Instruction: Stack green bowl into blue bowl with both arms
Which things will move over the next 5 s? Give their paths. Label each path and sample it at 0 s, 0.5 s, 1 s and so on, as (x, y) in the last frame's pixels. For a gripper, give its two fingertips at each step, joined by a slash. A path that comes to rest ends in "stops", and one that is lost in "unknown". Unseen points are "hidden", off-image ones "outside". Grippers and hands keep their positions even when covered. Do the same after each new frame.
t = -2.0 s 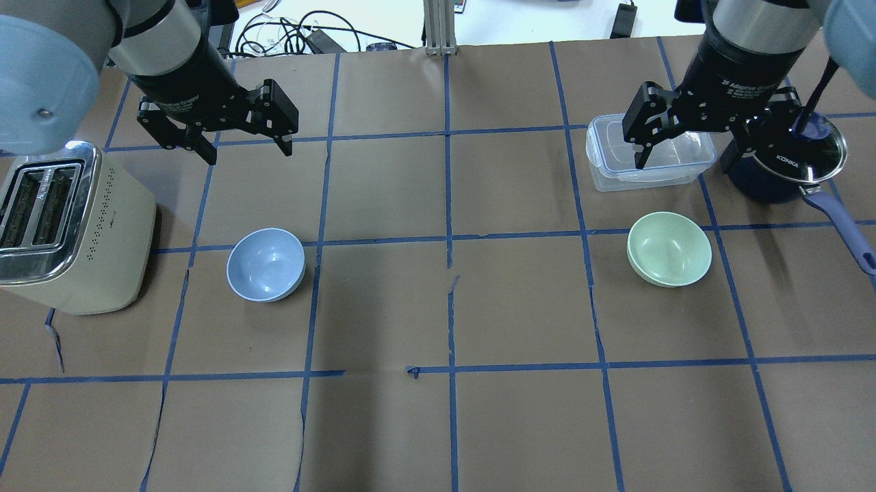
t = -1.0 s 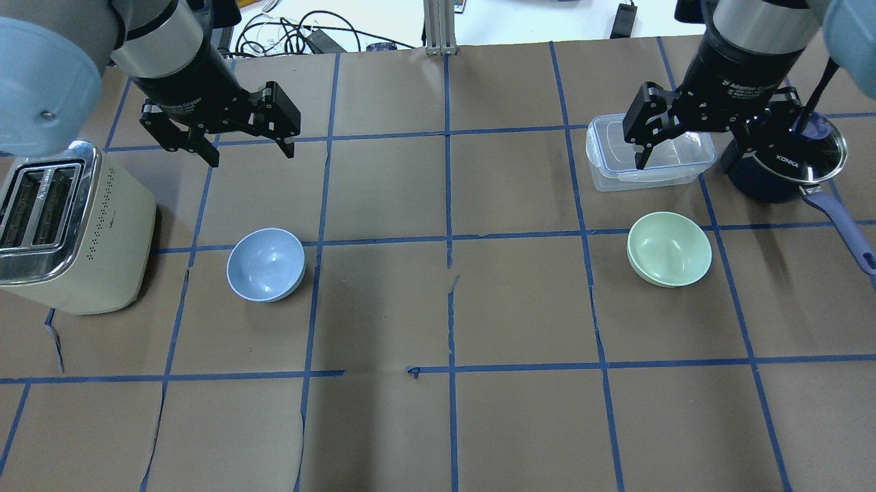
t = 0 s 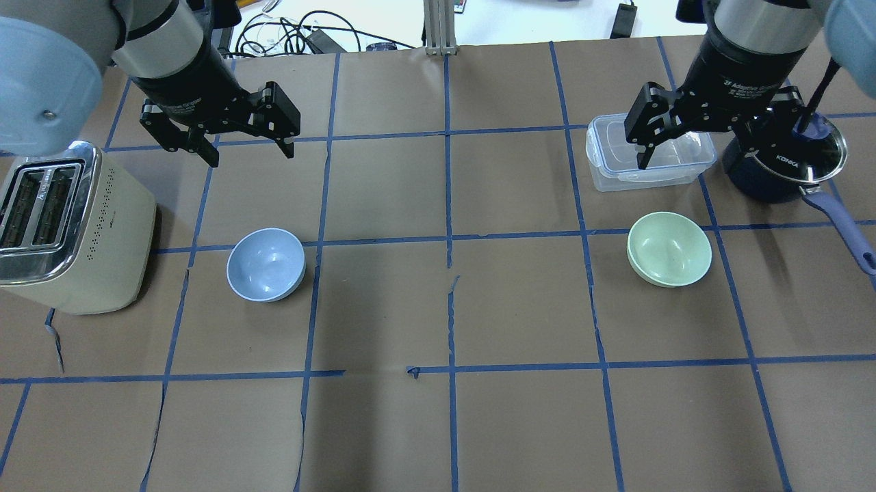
blue bowl: (266, 265) (266, 265) (266, 265) (266, 265) (266, 265) (266, 265) (266, 265) (278, 256) (347, 216) (417, 223) (445, 243)
green bowl: (669, 249) (669, 249) (669, 249) (669, 249) (669, 249) (669, 249) (669, 249) (669, 249) (669, 249) (674, 254) (691, 262)
robot's left gripper: (215, 163)/(285, 155) (212, 163)/(282, 157) (211, 163)/(281, 157) (197, 169)/(264, 165) (175, 198)/(233, 194) (191, 236)/(243, 234) (211, 257)/(252, 255) (242, 262)/(244, 262) (299, 227)/(301, 227) (385, 237)/(387, 237) (412, 258)/(415, 257)
robot's right gripper: (642, 164)/(721, 169) (643, 164)/(722, 168) (644, 164)/(722, 168) (645, 165)/(722, 169) (649, 182)/(722, 186) (632, 224)/(691, 216) (620, 260)/(671, 244) (617, 276)/(663, 255) (628, 290)/(673, 273) (633, 287)/(654, 279) (651, 281)/(656, 279)

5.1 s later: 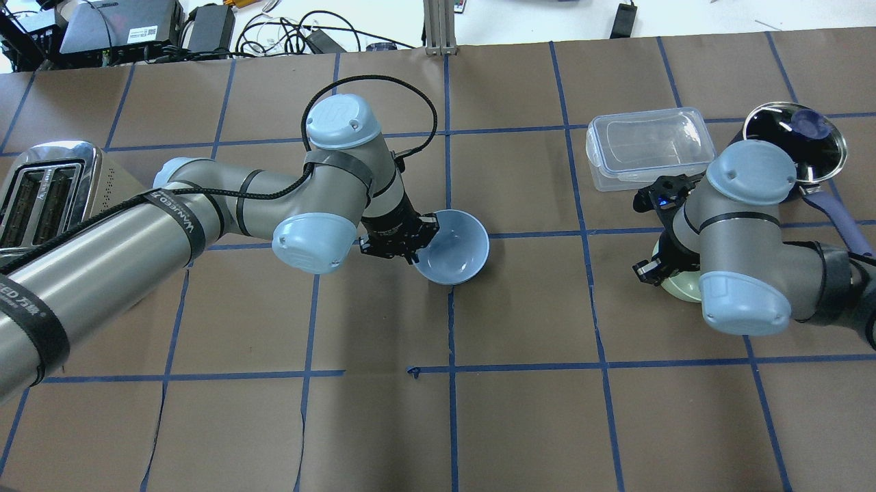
green bowl: (694, 264) (717, 237) (713, 223) (662, 222) (595, 221) (517, 241) (474, 245) (456, 240) (450, 248) stops
robot's left gripper: (413, 260)/(415, 259) (409, 258)/(420, 254) (360, 212)/(406, 198) (251, 160)/(310, 157) (206, 146)/(275, 141) (203, 155)/(272, 151) (200, 149)/(270, 144) stops
robot's right gripper: (655, 279)/(659, 278) (673, 251)/(676, 250) (670, 232)/(674, 231) (610, 228)/(613, 228) (521, 218)/(525, 218) (462, 235)/(465, 236) (439, 230)/(441, 231) (420, 233)/(423, 234) (415, 233)/(434, 242) (421, 200)/(468, 213) (493, 156)/(552, 158)

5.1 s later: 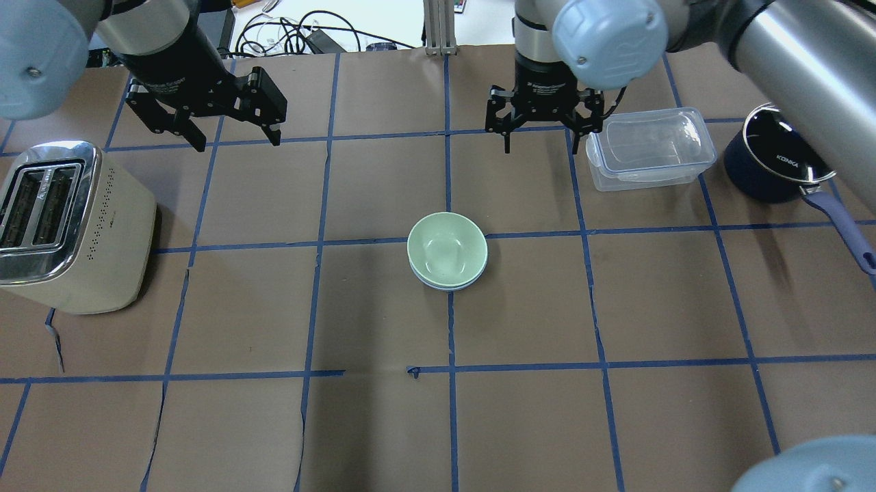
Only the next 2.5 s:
robot's right gripper: (511, 150)/(571, 152) (594, 143)/(661, 154) (608, 158)/(679, 163) (618, 168)/(692, 170) (620, 175)/(694, 175) (621, 175)/(696, 174)

